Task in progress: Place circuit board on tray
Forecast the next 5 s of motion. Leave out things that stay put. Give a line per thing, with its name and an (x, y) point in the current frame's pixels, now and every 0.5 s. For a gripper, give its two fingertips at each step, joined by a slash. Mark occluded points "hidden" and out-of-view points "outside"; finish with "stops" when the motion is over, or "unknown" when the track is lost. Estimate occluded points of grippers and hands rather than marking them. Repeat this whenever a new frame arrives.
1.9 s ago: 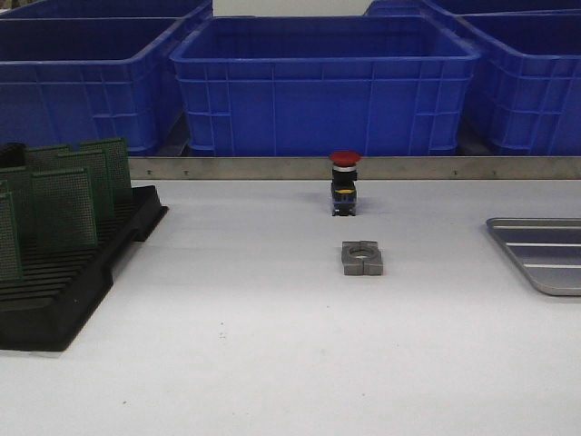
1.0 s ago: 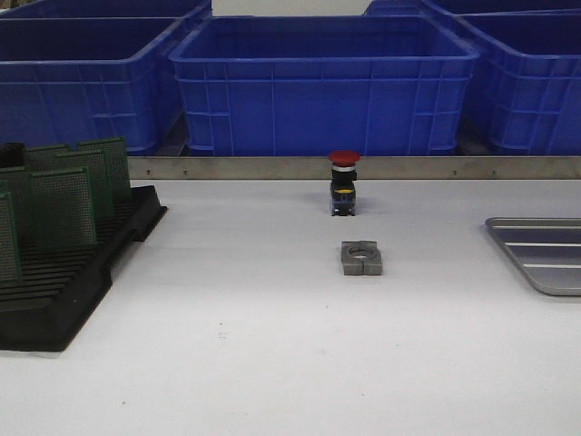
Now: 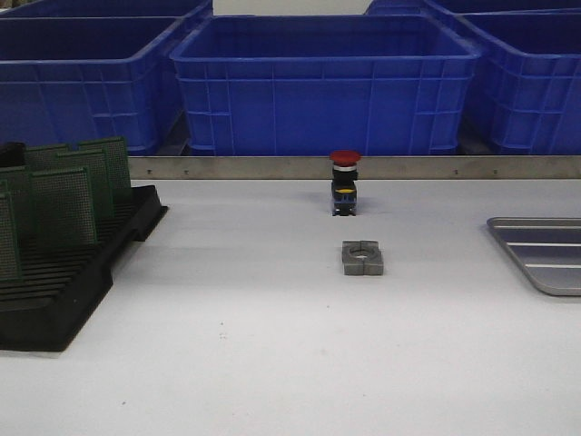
green perforated circuit board: (7, 237) (7, 237) (6, 242) (5, 247) (76, 162) (244, 154) (315, 170) (329, 173) stops
robot's left gripper: outside outside (2, 251)/outside outside (92, 198)/(91, 199) (274, 212)/(274, 212) (357, 241)/(358, 242) stops
robot's right gripper: outside outside outside outside outside outside outside outside (539, 157)/outside (357, 189)/(373, 162) (298, 210)/(304, 203)

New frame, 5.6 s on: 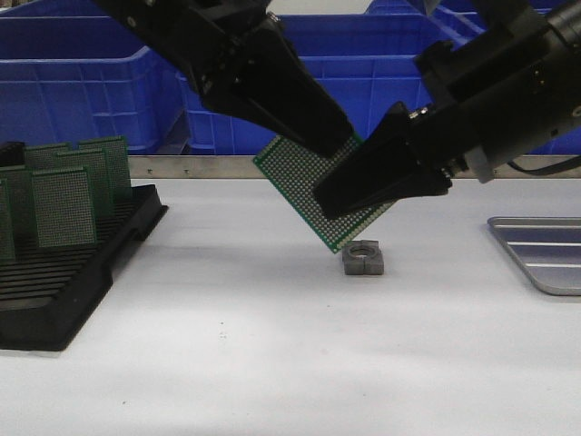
green perforated circuit board: (327, 178) (478, 179) (554, 231) (546, 258) stops
green perforated circuit board: (64, 209) (64, 209) (64, 209) (64, 209) (64, 209) (64, 209) (70, 194) (135, 131) (237, 124) (338, 116) (338, 117)
robot's left gripper: (353, 203)/(356, 228) (286, 135)/(290, 151) (285, 135)/(289, 151) (207, 121)/(197, 151) (66, 148)/(52, 178) (71, 214)/(61, 239) (56, 223)/(55, 225) (164, 151)/(163, 151) (318, 151)/(318, 152) (357, 160)/(357, 161) (356, 158)/(356, 163)
robot's right gripper: (303, 205)/(304, 205) (493, 189)/(494, 189) (519, 231)/(539, 239) (533, 200)/outside (535, 190)/outside (534, 191)/outside (527, 190)/(577, 198) (467, 142)/(499, 130) (336, 149)/(357, 121) (306, 144)/(324, 131) (313, 140)/(314, 140)

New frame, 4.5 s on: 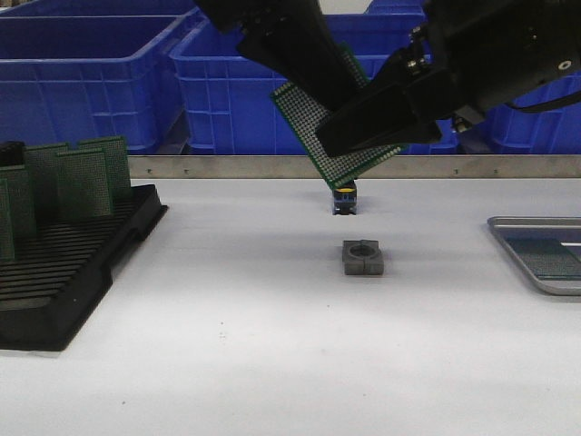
green perforated circuit board: (338, 116) (338, 117) (401, 128) (516, 174) (564, 238) (561, 249) (557, 259) stops
robot's left gripper: (357, 160)/(357, 161) (356, 158)/(356, 163) (328, 135)/(326, 161) (298, 131)/(295, 155) (298, 132)/(295, 156) (247, 125)/(248, 126) (106, 26)/(106, 26) outside outside outside outside
robot's right gripper: (306, 144)/(324, 131) (313, 140)/(314, 140) (348, 142)/(348, 142) (528, 171)/(529, 171) (531, 209)/(575, 222) (556, 139)/(568, 140) (545, 31)/(545, 31) outside outside outside outside

